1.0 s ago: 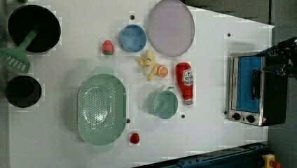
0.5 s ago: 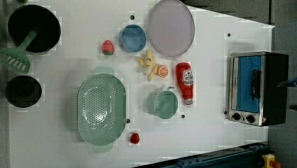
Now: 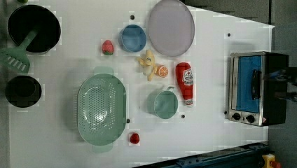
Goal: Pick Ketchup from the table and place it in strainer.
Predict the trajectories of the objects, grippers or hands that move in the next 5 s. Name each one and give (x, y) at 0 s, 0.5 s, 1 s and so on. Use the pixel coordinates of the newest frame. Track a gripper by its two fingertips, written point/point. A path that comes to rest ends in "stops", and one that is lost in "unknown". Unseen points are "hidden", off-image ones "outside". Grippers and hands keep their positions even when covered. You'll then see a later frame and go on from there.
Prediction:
red plush ketchup bottle: (185, 82) (185, 82) (185, 82) (185, 82) (185, 81) (185, 81) (193, 85) (221, 83) (198, 88) (175, 94) (137, 103)
black two-finger gripper: (264, 77)/(275, 95) (222, 85)/(235, 86) (207, 82)/(217, 83) (193, 85)/(202, 86) (188, 84)/(196, 86) (183, 84)/(190, 85) (192, 86)/(198, 87) (218, 83)/(226, 85) (194, 89)/(203, 91) (170, 95)/(180, 97) (132, 104)/(143, 106)

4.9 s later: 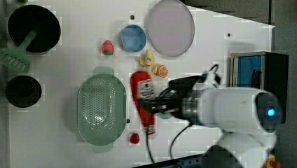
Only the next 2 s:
red plush ketchup bottle: (144, 101) (117, 107) (103, 106) (101, 106) (100, 106)
black two-finger gripper: (139, 103)/(150, 105) (112, 107)/(122, 109) (99, 103)/(109, 104) (114, 99)/(126, 100) (125, 96)/(138, 97)

